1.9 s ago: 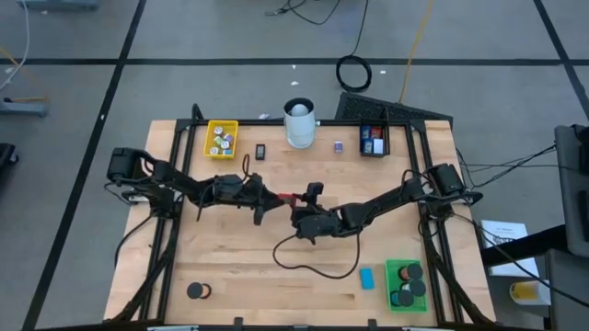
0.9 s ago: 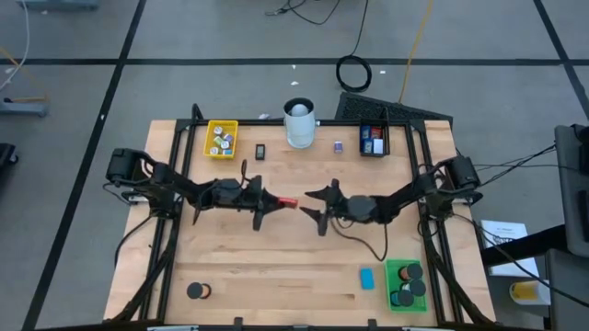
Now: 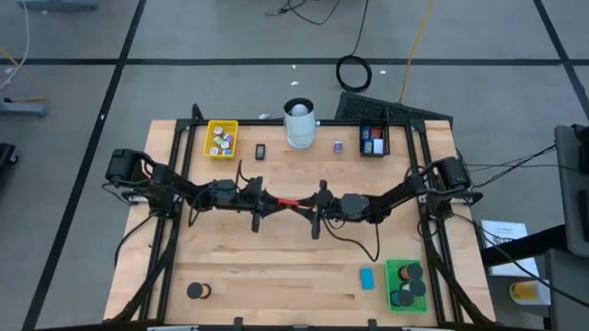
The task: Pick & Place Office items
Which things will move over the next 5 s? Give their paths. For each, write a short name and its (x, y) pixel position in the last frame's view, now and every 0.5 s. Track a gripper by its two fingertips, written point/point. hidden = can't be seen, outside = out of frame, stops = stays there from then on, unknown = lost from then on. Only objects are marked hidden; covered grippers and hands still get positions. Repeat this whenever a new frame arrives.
small red box: (288, 202) (299, 188) (343, 150) (371, 127) (372, 131) (366, 131) stops
robot's left gripper: (285, 205)/(285, 208) (284, 198)/(285, 210) (281, 193)/(282, 208) (281, 193)/(282, 205) (281, 194)/(282, 205) (281, 194)/(282, 205) (280, 194)/(281, 206) (279, 199)/(279, 202) (269, 183)/(269, 183) (271, 191)/(271, 192) (272, 201)/(272, 202)
robot's right gripper: (292, 205)/(292, 202) (295, 197)/(295, 194) (348, 144)/(351, 142) (371, 130)/(374, 131) (371, 135)/(373, 137) (371, 135)/(375, 138) (365, 135)/(371, 135) (349, 157)/(350, 156) (332, 181)/(333, 181) (328, 201)/(328, 201) (342, 241)/(343, 240)

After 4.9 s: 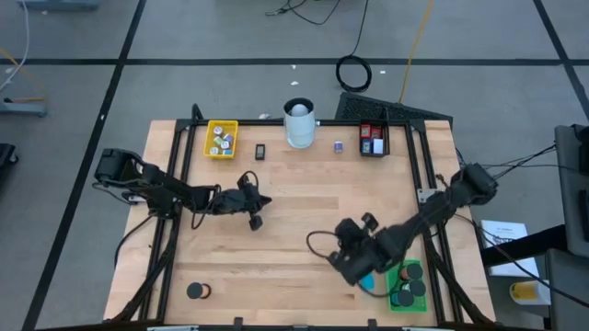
blue eraser: (366, 278) hidden hidden hidden hidden hidden hidden hidden (356, 203) (356, 202) (358, 190)
robot's right gripper: (338, 232)/(338, 231) (357, 267)/(366, 260) (359, 273)/(372, 265) (360, 276)/(372, 269) (356, 270)/(363, 265) (347, 218)/(354, 211) (346, 202)/(353, 195) (349, 202)/(360, 193) (350, 206)/(360, 198) (352, 206)/(364, 197) (354, 201)/(361, 197)

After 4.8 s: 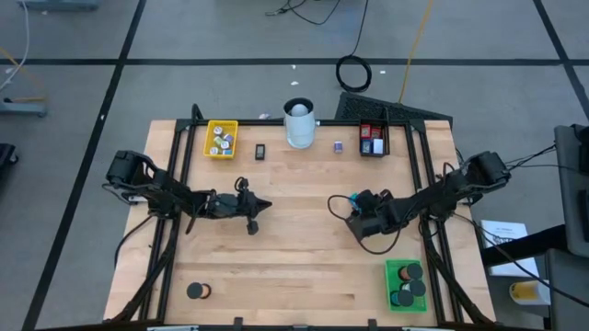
blue eraser: (355, 201) (362, 174) (376, 136) stops
robot's left gripper: (272, 203)/(272, 204) (272, 203)/(272, 204) (272, 203)/(272, 204) (272, 203)/(272, 204) (271, 201)/(272, 202) (270, 200)/(271, 201) (272, 206)/(273, 207) (243, 227)/(243, 228) (215, 254)/(214, 256) (196, 277)/(195, 299) (197, 277)/(203, 303)
robot's right gripper: (353, 206)/(363, 199) (359, 177)/(366, 174) (377, 137)/(385, 137) (374, 135)/(383, 135) (369, 132)/(379, 130) (339, 162)/(340, 161) (338, 167)/(338, 167) (330, 160)/(330, 160) stops

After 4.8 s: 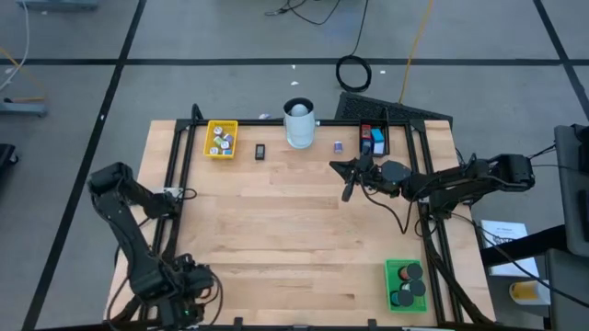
black spool of orange wire: (199, 291) (199, 291) hidden hidden hidden hidden hidden (304, 225) stops
robot's left gripper: (198, 276)/(202, 304) (195, 277)/(200, 299) (202, 271)/(203, 285) (269, 227)/(266, 240) (295, 220)/(291, 232) (303, 215)/(299, 229) (302, 211)/(296, 228) (277, 212)/(274, 220) (262, 208)/(262, 208) (255, 206)/(255, 206) (255, 205)/(255, 207)
robot's right gripper: (330, 162)/(330, 162) (330, 163)/(330, 163) (330, 163)/(330, 163) (330, 163)/(330, 163) (330, 163)/(330, 163) (330, 163)/(330, 163) (330, 163)/(330, 163) (330, 166)/(330, 166) (311, 183)/(312, 181) (306, 224)/(307, 209) (301, 237)/(301, 215)

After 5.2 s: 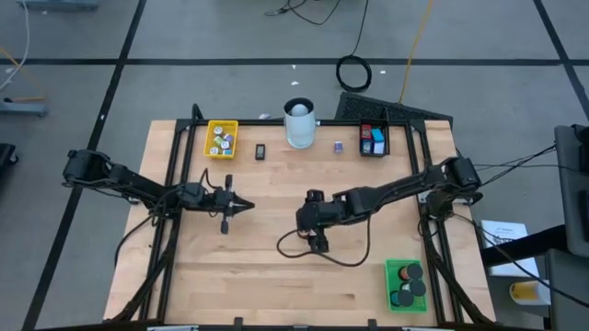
black spool of orange wire: (304, 226) (304, 226) (312, 235) (348, 258) (379, 270) hidden hidden hidden hidden (397, 279) (397, 279)
robot's right gripper: (301, 237)/(301, 216) (301, 235)/(301, 217) (300, 232)/(300, 219) (346, 261)/(348, 247) (381, 270)/(387, 258) (393, 272)/(400, 260) (392, 272)/(399, 260) (391, 275)/(398, 263) (393, 277)/(402, 263) (390, 262)/(397, 251) (335, 211)/(335, 210)

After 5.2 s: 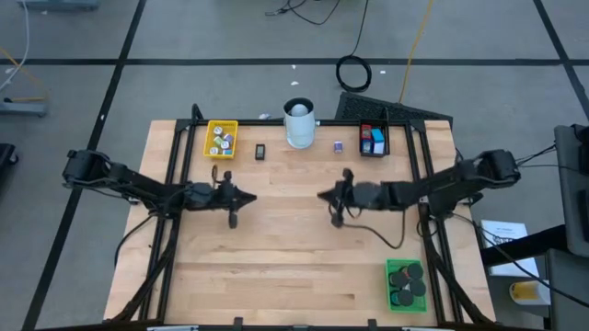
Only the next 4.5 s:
small black box: (260, 152) (260, 152) (260, 152) (260, 152) (262, 152) (272, 158) (286, 173) (290, 183) stops
robot's left gripper: (256, 198)/(257, 199) (259, 171)/(266, 179) (256, 148)/(271, 158) (252, 151)/(268, 159) (257, 153)/(265, 158) (263, 159)/(269, 165) (280, 173)/(284, 181) (284, 182)/(287, 191) stops
robot's right gripper: (317, 197)/(318, 196) (317, 168)/(317, 168) (316, 171)/(316, 171) (316, 171)/(316, 171) (316, 171)/(316, 171) (317, 172)/(317, 171) (312, 173)/(315, 169) (294, 179)/(300, 171) (291, 180)/(294, 176) (292, 177)/(293, 175)

